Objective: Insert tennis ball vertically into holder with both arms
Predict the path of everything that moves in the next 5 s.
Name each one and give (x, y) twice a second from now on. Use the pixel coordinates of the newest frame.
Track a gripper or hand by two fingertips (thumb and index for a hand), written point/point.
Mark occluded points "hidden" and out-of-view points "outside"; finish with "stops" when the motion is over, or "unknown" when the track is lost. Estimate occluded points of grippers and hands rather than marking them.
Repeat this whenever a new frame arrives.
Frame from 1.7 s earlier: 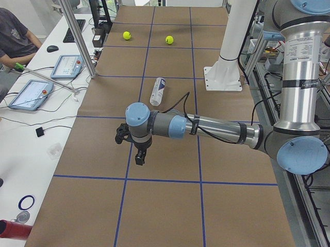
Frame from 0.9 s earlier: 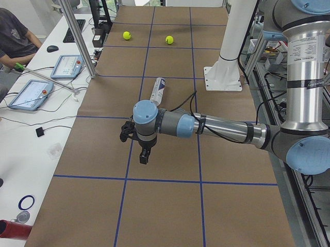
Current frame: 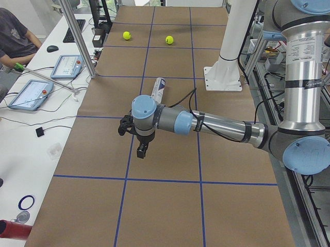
hand on the left: (17, 63)/(15, 68) (17, 63)/(15, 68) (17, 63)/(15, 68) (17, 63)/(15, 68) (17, 63)/(15, 68) (17, 63)/(15, 68) (17, 63)/(15, 68) (17, 63)/(15, 68) (12, 46)/(11, 49) (7, 27)/(5, 26) (3, 12)/(1, 10)
hand on the right: outside outside outside outside outside outside outside (15, 32)/(13, 35) (12, 27)/(9, 29) (8, 21)/(4, 22) (5, 17)/(1, 16)
robot's left gripper: (143, 155)/(150, 139) (139, 135)/(150, 122) (144, 102)/(156, 95) (152, 80)/(164, 77) (158, 71)/(170, 71) (157, 76)/(168, 78) (157, 78)/(168, 80) (155, 80)/(167, 82) (154, 81)/(166, 84) stops

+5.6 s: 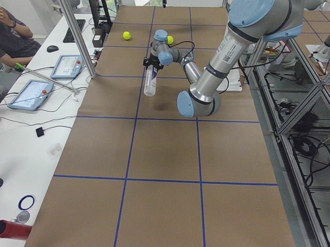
clear tennis ball can: (151, 81) (151, 73) (152, 65) (152, 58) (153, 58) (154, 58) (155, 58) (156, 60) (158, 61) stops
yellow tennis ball: (169, 40) (169, 40) (169, 40) (169, 40) (169, 40) (169, 40) (168, 39) (162, 37) (157, 35) (157, 37) (157, 39)
hand on the left: (3, 13)/(1, 10) (3, 12)/(1, 9) (3, 11)/(1, 8) (4, 10)/(1, 8) (3, 10)/(1, 8) (3, 11)/(1, 8) (3, 11)/(1, 8) (3, 11)/(1, 9) (3, 12)/(1, 9) (6, 21)/(3, 22) (9, 30)/(5, 35)
hand on the right: (5, 17)/(1, 16) (5, 16)/(2, 15) (6, 15)/(2, 13) (6, 14)/(3, 12) (6, 14)/(2, 12) (6, 14)/(2, 12) (6, 14)/(2, 12) (5, 15)/(1, 13) (5, 15)/(1, 14) (6, 24)/(2, 25) (8, 32)/(4, 35)
robot's left gripper: (148, 71)/(157, 73) (146, 63)/(155, 62) (144, 51)/(153, 49) (145, 43)/(154, 41) (144, 44)/(153, 41) (145, 43)/(154, 41) (148, 44)/(157, 41) (150, 47)/(159, 44) (152, 50)/(160, 47) (152, 53)/(160, 50) (152, 53)/(160, 50)
robot's right gripper: (166, 7)/(167, 4) (162, 15)/(164, 11) (162, 26)/(164, 22) (168, 37)/(169, 32) (171, 40)/(173, 35) (171, 42)/(172, 37) (170, 42)/(171, 39) (165, 42)/(167, 39) (157, 37)/(160, 36) (156, 36)/(159, 34) (156, 41)/(160, 39)

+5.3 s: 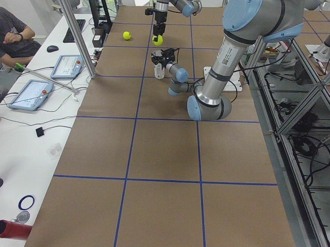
yellow tennis ball: (157, 40) (157, 42) (157, 44) (159, 47) (160, 53) (160, 62) (161, 71) stops
hand on the left: (11, 35)/(6, 42) (10, 48)/(10, 54) (10, 58)/(13, 63) stops
hand on the right: (9, 37)/(5, 41) (10, 47)/(8, 53) (10, 55)/(10, 61) (10, 54)/(9, 59) (9, 53)/(8, 58) (7, 53)/(6, 58) (5, 53)/(4, 58) stops
robot's right gripper: (157, 43)/(161, 41) (156, 45)/(160, 43) (157, 47)/(160, 45) (159, 50)/(162, 48) (159, 50)/(164, 46) (156, 47)/(161, 44) (150, 41)/(156, 38) (141, 34)/(146, 30) (137, 29)/(142, 25) (137, 29)/(141, 24) (137, 28)/(140, 22)

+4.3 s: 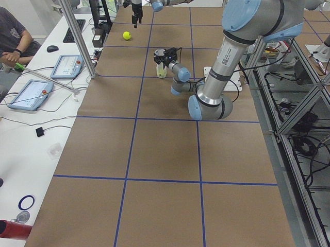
yellow tennis ball: (127, 35) (127, 35) (127, 35) (127, 35) (127, 35) (127, 35) (127, 35) (126, 35) (125, 33) (135, 35) (150, 38)
robot's right gripper: (137, 29)/(141, 24) (137, 29)/(141, 23) (136, 27)/(140, 21) (136, 27)/(139, 22) (135, 30)/(138, 24) (131, 36)/(134, 30) (129, 38)/(132, 32) (129, 39)/(131, 33) (127, 37)/(129, 33) (136, 31)/(139, 28) (151, 38)/(155, 36)

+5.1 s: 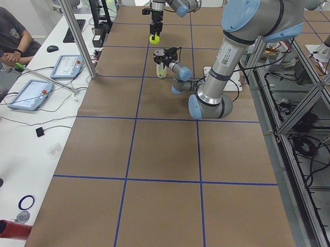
yellow tennis ball: (154, 39) (157, 43) (159, 50) (160, 58) (161, 65) stops
robot's left gripper: (154, 54)/(164, 50) (155, 54)/(164, 50) (155, 54)/(164, 50) (155, 54)/(164, 50) (155, 53)/(165, 49) (158, 58)/(169, 53) (145, 78)/(154, 72) (119, 99)/(126, 91) (105, 114)/(112, 104) (111, 131)/(116, 118) (120, 155)/(123, 139)
robot's right gripper: (154, 41)/(158, 39) (158, 45)/(162, 43) (159, 47)/(163, 45) (159, 47)/(165, 45) (158, 46)/(164, 43) (151, 39)/(156, 36) (145, 29)/(149, 25) (141, 25)/(144, 19) (144, 22)/(146, 18) (147, 18)/(148, 13) (148, 16)/(150, 12)

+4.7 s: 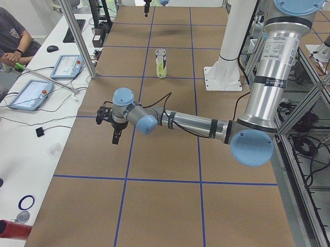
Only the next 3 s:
robot's left gripper: (116, 143)/(120, 129) (124, 156)/(125, 140) (129, 158)/(129, 142) (127, 168)/(130, 152) (131, 173)/(134, 157) stops

